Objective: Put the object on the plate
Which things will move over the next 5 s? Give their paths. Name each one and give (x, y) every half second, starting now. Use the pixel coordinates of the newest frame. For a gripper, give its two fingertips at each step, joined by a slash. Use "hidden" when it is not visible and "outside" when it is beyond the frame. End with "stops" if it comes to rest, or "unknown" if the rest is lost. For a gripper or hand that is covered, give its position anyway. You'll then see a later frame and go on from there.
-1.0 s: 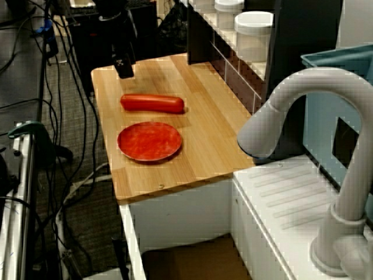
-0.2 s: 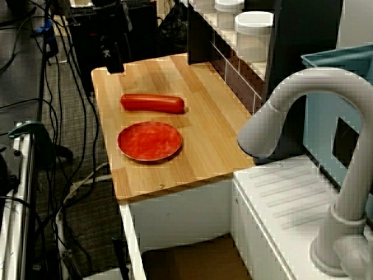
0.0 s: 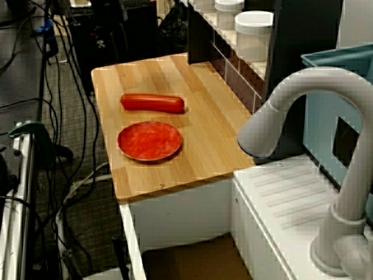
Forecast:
red toy sausage: (153, 103) (153, 103) (153, 103) (153, 103) (153, 103) (140, 91) (127, 79) (113, 89) (115, 114) (139, 123) (143, 125)
black robot gripper: (109, 63)/(117, 50) (112, 81)/(119, 65) (127, 96)/(133, 79) (136, 105)/(142, 88) (146, 114)/(150, 97) (133, 102)/(138, 86) (120, 89)/(126, 75) (107, 100)/(113, 85) (109, 125)/(115, 108) (132, 134)/(138, 117) (136, 135)/(143, 117)

